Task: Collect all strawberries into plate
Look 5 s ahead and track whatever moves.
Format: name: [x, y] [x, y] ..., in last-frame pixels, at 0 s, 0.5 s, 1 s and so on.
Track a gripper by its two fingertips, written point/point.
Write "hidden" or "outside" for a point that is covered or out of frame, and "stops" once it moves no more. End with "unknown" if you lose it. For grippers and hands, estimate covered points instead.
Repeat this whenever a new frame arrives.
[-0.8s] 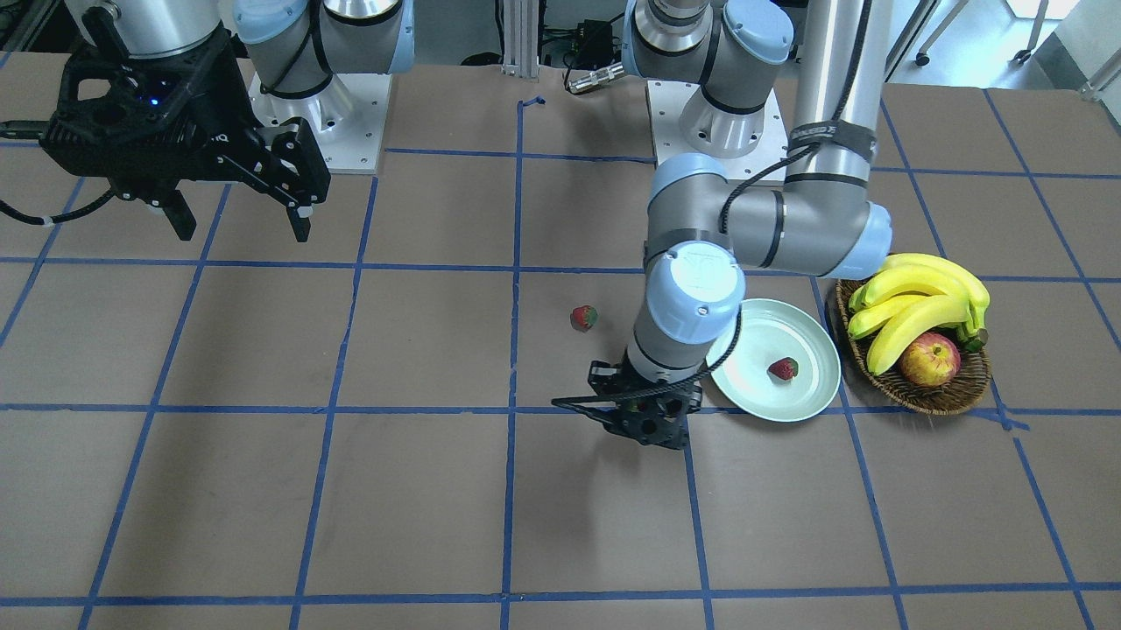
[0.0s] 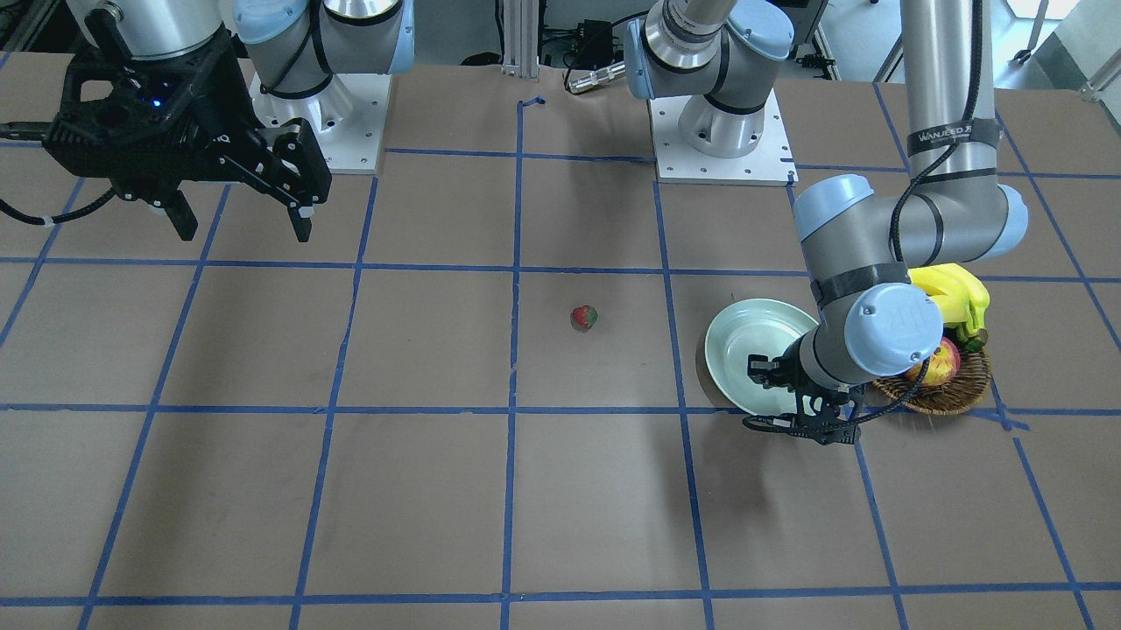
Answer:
robot's left gripper: [788, 384]/[766, 382] [798, 371]/[745, 364] [731, 367]/[667, 356] [640, 334]/[578, 328] [623, 321]/[566, 317] [619, 319]/[564, 315] [613, 317]/[565, 315] [600, 320]/[576, 319] [610, 346]/[588, 345] [726, 371]/[702, 369] [789, 365]/[766, 363]

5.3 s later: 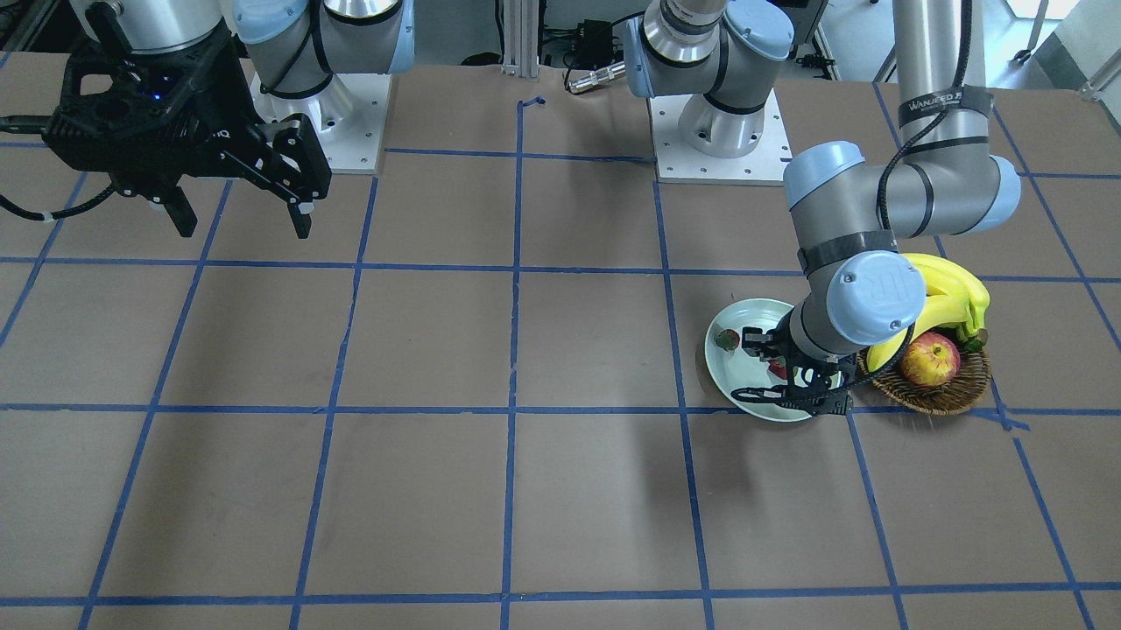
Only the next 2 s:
robot's left gripper: [789, 358]/[766, 355] [823, 360]/[760, 355] [860, 355]/[785, 354] [883, 313]/[800, 315] [867, 270]/[783, 268]

